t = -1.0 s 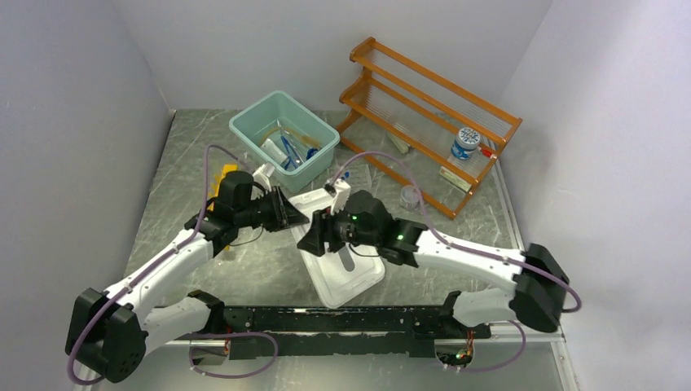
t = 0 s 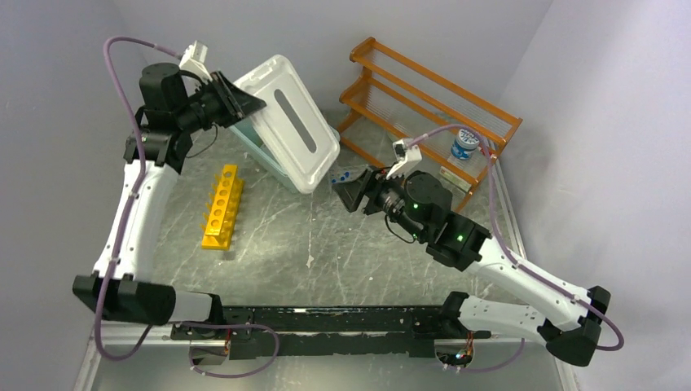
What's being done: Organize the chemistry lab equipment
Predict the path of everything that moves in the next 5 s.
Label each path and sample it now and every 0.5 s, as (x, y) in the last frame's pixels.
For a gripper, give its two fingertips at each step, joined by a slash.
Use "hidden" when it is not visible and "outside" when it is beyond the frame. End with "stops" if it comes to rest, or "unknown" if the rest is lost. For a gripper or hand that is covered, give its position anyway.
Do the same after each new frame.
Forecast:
white plastic bin lid: (288, 123) (278, 108) (283, 119) (278, 123) (280, 125) (281, 131) stops
robot's left gripper: (263, 105)/(266, 103) (247, 91)/(249, 88) (256, 103)/(257, 100) (246, 112)/(247, 109) (226, 112)/(233, 105) (220, 126)/(234, 113) (226, 131)/(236, 121) (227, 130)/(235, 121) (226, 133)/(240, 121) (215, 121)/(233, 109) (202, 99)/(225, 92)
robot's right gripper: (335, 183)/(354, 180) (327, 179)/(347, 177) (307, 148)/(328, 147) (298, 153)/(317, 151) (297, 153)/(316, 150) (294, 155)/(313, 151) (303, 151)/(315, 150) (310, 160)/(318, 159) (303, 157)/(321, 155) (305, 155)/(323, 153) (328, 170)/(338, 169)

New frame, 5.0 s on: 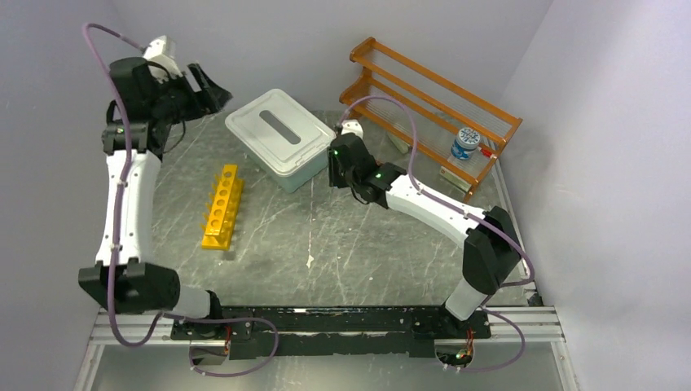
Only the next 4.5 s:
robot's left gripper: (210, 100)/(233, 95) (270, 134)/(290, 140) (259, 140)/(282, 144) (258, 139)/(281, 143) (257, 139)/(280, 143) (257, 140)/(280, 144) (257, 140)/(280, 144) (257, 140)/(280, 144) (252, 141)/(276, 146) (212, 160)/(245, 160)
robot's right gripper: (331, 174)/(340, 173) (336, 193)/(339, 192) (330, 190)/(333, 190) (330, 183)/(332, 183) (330, 184)/(335, 184) (336, 186)/(341, 186) (334, 181)/(337, 181) (332, 179)/(335, 178) (333, 174)/(351, 174) (384, 176)/(419, 179)

